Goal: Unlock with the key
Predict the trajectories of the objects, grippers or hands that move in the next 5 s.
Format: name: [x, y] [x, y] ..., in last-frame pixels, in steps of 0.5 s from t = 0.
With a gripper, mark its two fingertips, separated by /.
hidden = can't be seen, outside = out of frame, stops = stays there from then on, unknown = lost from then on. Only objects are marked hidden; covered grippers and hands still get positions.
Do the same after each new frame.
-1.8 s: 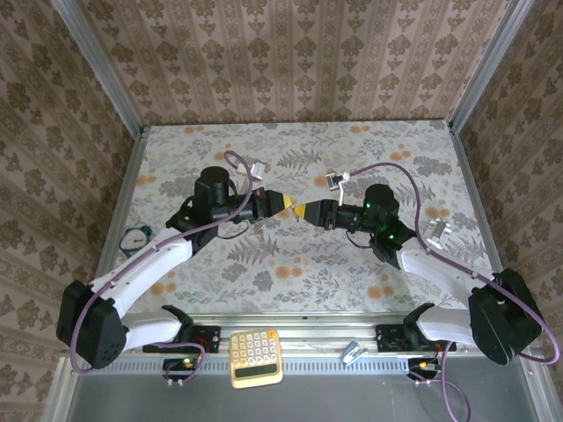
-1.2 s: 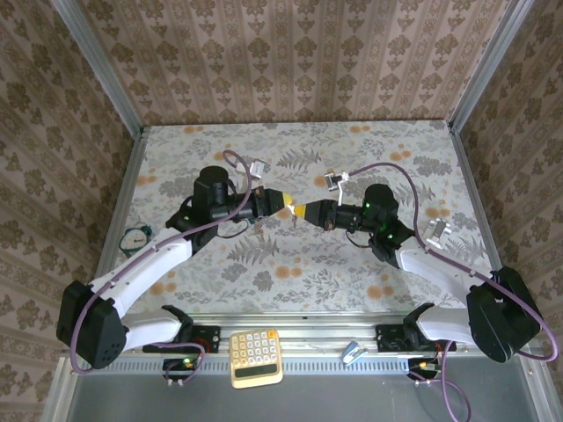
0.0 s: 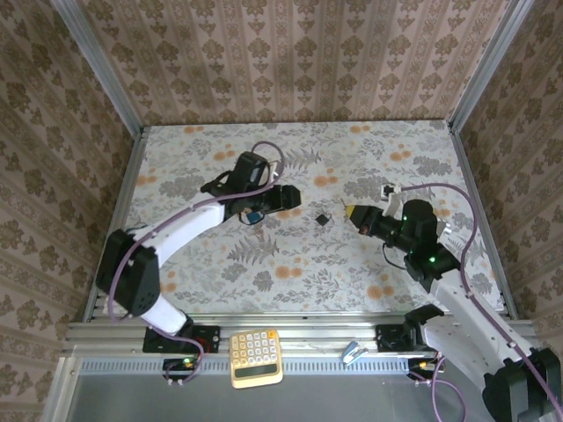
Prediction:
black padlock: [324, 218] [324, 218] [324, 218] [321, 219] [310, 223] [298, 227] [287, 230] [280, 230] [267, 220] [269, 216] [275, 215]
silver keys on a ring: [345, 208] [359, 216] [369, 222] [369, 222] [368, 223] [366, 223] [363, 225] [351, 226] [330, 228] [308, 230] [294, 232]
robot's left gripper: [285, 204]/[300, 201] [306, 204]/[323, 204] [317, 211]/[334, 215] [315, 213]/[328, 220] [301, 220]/[311, 224] [282, 228]/[295, 231] [284, 231]/[292, 233] [280, 232]/[288, 232] [263, 219]/[270, 217] [265, 218]/[272, 215] [273, 217]/[279, 212]
robot's right gripper: [348, 208]/[349, 208] [370, 222]/[370, 223] [372, 226]/[372, 226] [373, 226]/[373, 226] [372, 225]/[372, 226] [368, 225]/[369, 225] [368, 227]/[368, 227] [357, 228]/[357, 229] [333, 231]/[333, 231] [310, 229]/[310, 229] [294, 233]/[294, 233]

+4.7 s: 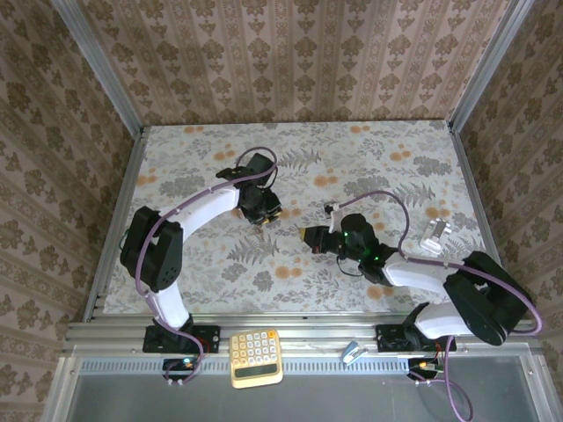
black padlock: [272, 215] [277, 215] [277, 215] [279, 214] [281, 214] [283, 213] [285, 212] [283, 214] [284, 215] [284, 213] [285, 210]
silver keys on a ring: [300, 231] [289, 233] [287, 229] [287, 227] [287, 225] [288, 223] [289, 221] stops
robot's left gripper: [269, 218]/[276, 214] [275, 217]/[281, 212] [276, 217]/[282, 213] [278, 216]/[284, 212] [280, 217]/[285, 213] [283, 217]/[289, 212] [284, 214]/[290, 210] [282, 216]/[288, 211] [283, 217]/[288, 212] [284, 217]/[290, 212] [284, 212]/[290, 207]
robot's right gripper: [302, 231]/[303, 231] [291, 233]/[291, 233] [289, 229]/[289, 229] [288, 227]/[289, 227] [290, 227]/[290, 227] [290, 223]/[291, 224] [291, 221]/[292, 221] [292, 221]/[297, 222] [293, 226]/[298, 227] [293, 228]/[295, 229] [292, 223]/[293, 223]

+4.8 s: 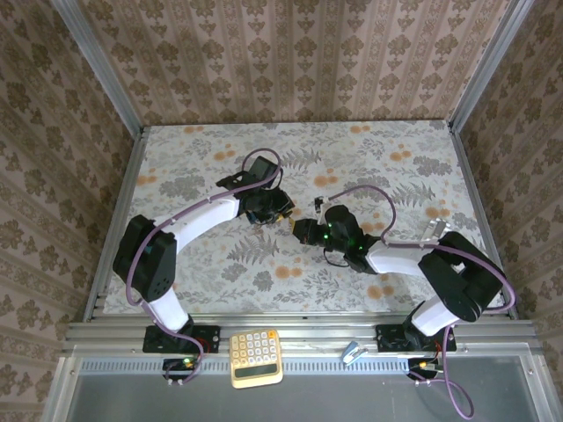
robot's left gripper: [285, 214]/[290, 210] [286, 211]/[292, 206] [290, 212]/[296, 208] [289, 215]/[295, 210] [288, 216]/[294, 211] [289, 217]/[295, 212] [291, 216]/[297, 211] [292, 211]/[297, 206] [292, 199]/[295, 194] [289, 198]/[292, 193] [283, 212]/[287, 207]
robot's right gripper: [293, 225]/[294, 226] [292, 223]/[293, 223] [293, 222]/[294, 222] [297, 230]/[302, 230] [300, 220]/[305, 221] [295, 219]/[299, 220] [295, 218]/[298, 219] [297, 213]/[297, 213] [295, 203]/[296, 203] [294, 202]/[295, 203] [302, 214]/[309, 215]

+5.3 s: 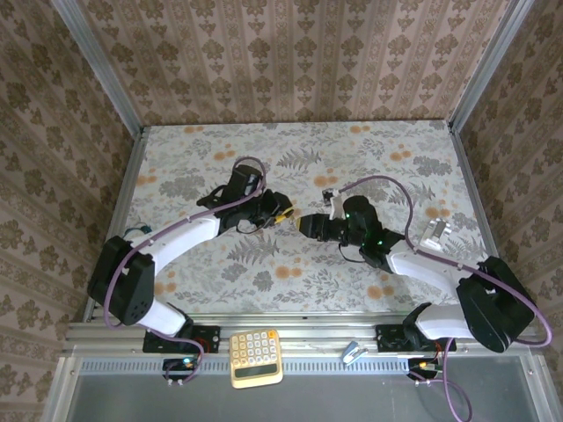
black padlock: [284, 212] [287, 213] [288, 215] [289, 211] [291, 208] [299, 200] [295, 212] [289, 215] [291, 217] [296, 215] [307, 207]
silver keys on a ring: [294, 222] [293, 221] [292, 221] [295, 218] [296, 215] [304, 215] [302, 223] [298, 228] [301, 229] [306, 228] [313, 218]
robot's left gripper: [286, 213]/[291, 207] [289, 214]/[294, 209] [291, 215]/[295, 210] [294, 212]/[298, 206] [292, 210]/[299, 202] [274, 196]/[282, 188] [271, 201]/[281, 198] [276, 202]/[287, 201] [280, 209]/[287, 208] [280, 208]/[283, 208] [269, 209]/[277, 208]
robot's right gripper: [297, 222]/[304, 222] [293, 218]/[302, 218] [291, 217]/[299, 217] [294, 213]/[297, 213] [296, 212]/[298, 212] [302, 211]/[303, 210] [299, 220]/[299, 220] [295, 224]/[296, 224] [298, 225]/[298, 224] [303, 222]/[304, 221] [311, 214]/[312, 214]

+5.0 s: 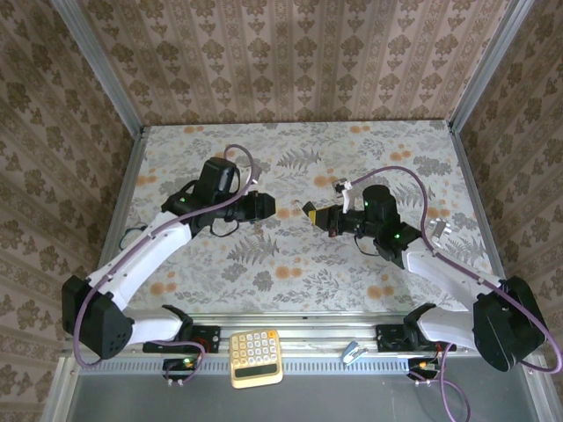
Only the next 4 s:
silver keys on a ring: [313, 218] [310, 218] [304, 217] [301, 216] [303, 221] [305, 225] stops
robot's left gripper: [269, 209]/[277, 208] [263, 210]/[272, 208] [264, 210]/[273, 207] [265, 209]/[274, 206] [266, 213]/[275, 210] [260, 214]/[270, 209] [219, 217]/[245, 205] [168, 210]/[202, 203] [154, 216]/[185, 210]
robot's right gripper: [311, 214]/[312, 214] [310, 217]/[311, 217] [302, 211]/[302, 211] [302, 211]/[302, 211] [309, 214]/[313, 216] [326, 210]/[335, 213] [333, 206]/[362, 210] [372, 191]/[406, 196] [391, 195]/[423, 202]

